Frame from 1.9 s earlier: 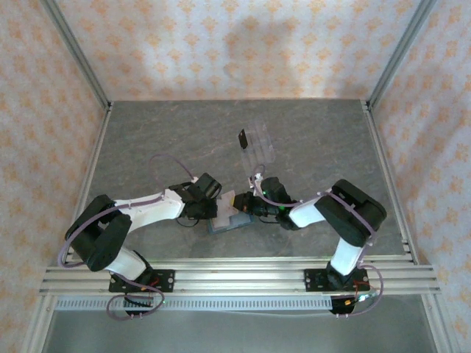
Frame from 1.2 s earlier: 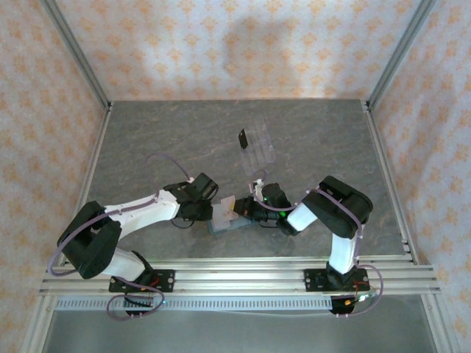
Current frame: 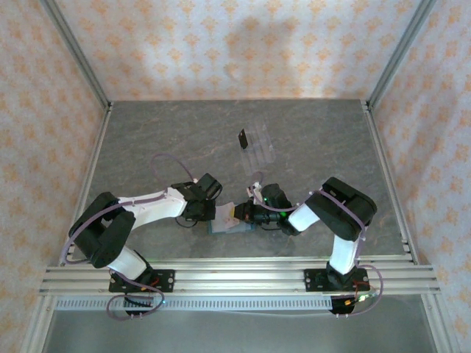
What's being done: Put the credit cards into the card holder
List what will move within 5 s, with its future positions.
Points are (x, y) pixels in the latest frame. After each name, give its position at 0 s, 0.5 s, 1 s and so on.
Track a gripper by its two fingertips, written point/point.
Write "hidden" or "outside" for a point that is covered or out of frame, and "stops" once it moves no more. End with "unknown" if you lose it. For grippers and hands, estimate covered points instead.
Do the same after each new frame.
pale pink credit card: (230, 215) (226, 216) (226, 217) (225, 218) (225, 219) (226, 220) (227, 221) (225, 221) (222, 221) stops
robot's right gripper: (231, 214)/(231, 214) (227, 216)/(227, 216) (227, 216)/(227, 216) (227, 217)/(228, 217) (224, 217)/(228, 218) (228, 220)/(236, 221) (234, 222)/(238, 222) (234, 222)/(234, 222) (229, 221)/(229, 221) (226, 221)/(226, 221) (233, 216)/(241, 217)

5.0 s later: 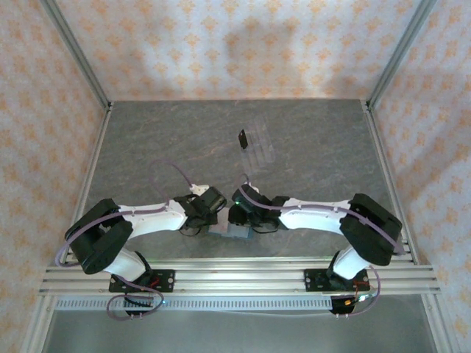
teal card holder: (232, 223) (232, 223) (232, 223) (232, 223) (232, 221) (232, 218) (233, 214) stops
robot's left gripper: (206, 216)/(207, 216) (206, 216)/(207, 216) (206, 216)/(207, 216) (206, 216)/(207, 216) (207, 216)/(207, 216) (206, 216)/(207, 216) (199, 223)/(203, 223) (195, 221)/(207, 219) (205, 211)/(219, 210) (206, 215)/(216, 215) (209, 214)/(217, 213)
robot's right gripper: (232, 216)/(240, 217) (241, 214)/(250, 215) (241, 217)/(246, 218) (240, 215)/(240, 215) (225, 210)/(225, 210) (217, 211)/(217, 211) (211, 208)/(214, 209) (203, 196)/(210, 197) (235, 173)/(243, 175) (244, 146)/(251, 146) (239, 136)/(244, 135)

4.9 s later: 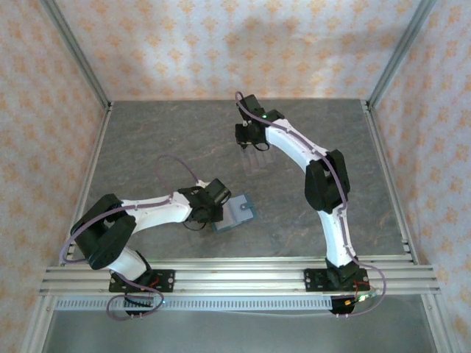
black credit card: (243, 139) (243, 139) (243, 139) (242, 139) (241, 138) (242, 143) (244, 157) (244, 171) (241, 187) (236, 197) (231, 201)
robot's right gripper: (241, 139)/(246, 139) (239, 134)/(244, 134) (241, 134)/(246, 134) (241, 136)/(245, 135) (241, 137)/(241, 137) (241, 133)/(241, 133) (250, 126)/(250, 126) (246, 176)/(246, 176) (243, 184)/(243, 184) (238, 196)/(238, 196) (232, 197)/(232, 197)

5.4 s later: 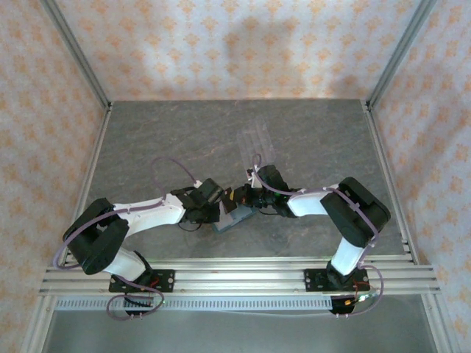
black credit card: (230, 201) (231, 208) (229, 211) (227, 212) stops
robot's right gripper: (231, 197)/(231, 197) (234, 206)/(234, 206) (233, 210)/(233, 210) (227, 210)/(227, 210) (226, 210)/(226, 210) (226, 210)/(226, 210) (223, 209)/(227, 211) (227, 211)/(234, 212) (230, 209)/(232, 209) stops

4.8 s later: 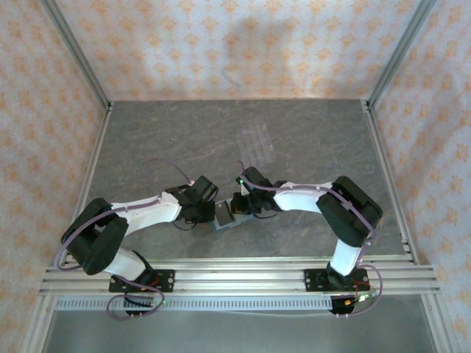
teal card holder: (232, 213) (233, 213) (235, 212) (235, 212) (237, 211) (239, 211) (242, 210) (244, 208) stops
black credit card: (224, 213) (225, 213) (226, 213) (226, 213) (228, 212) (232, 211) (237, 209) hidden hidden hidden hidden
robot's left gripper: (208, 216)/(208, 216) (209, 216)/(209, 216) (211, 214)/(211, 214) (211, 214)/(211, 214) (211, 214)/(211, 214) (212, 214)/(212, 214) (226, 210)/(226, 210) (218, 213)/(222, 213) (201, 217)/(208, 216) (200, 205)/(207, 204) (234, 199)/(239, 200)
robot's right gripper: (232, 209)/(232, 209) (230, 211)/(230, 211) (240, 199)/(246, 198) (240, 206)/(253, 203) (246, 205)/(256, 202) (257, 200)/(257, 200) (248, 196)/(248, 196) (233, 206)/(234, 206) (221, 203)/(231, 206) (237, 186)/(244, 188) (249, 207)/(256, 207)

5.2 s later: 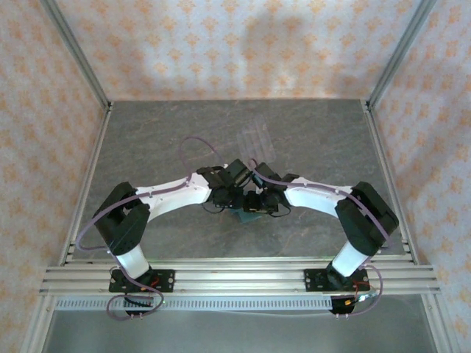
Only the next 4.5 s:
robot's left gripper: (233, 202)/(238, 203) (225, 215)/(228, 215) (223, 203)/(227, 203) (231, 203)/(235, 203) (227, 210)/(231, 210) (226, 210)/(230, 210) (201, 206)/(210, 205) (166, 202)/(178, 197) (161, 204)/(171, 199) (217, 195)/(224, 195)
robot's right gripper: (247, 209)/(257, 209) (247, 206)/(258, 208) (247, 198)/(256, 201) (252, 197)/(262, 201) (246, 202)/(256, 206) (244, 207)/(244, 207) (280, 186)/(280, 185) (256, 201)/(259, 200) (229, 214)/(243, 208) (253, 204)/(262, 202)

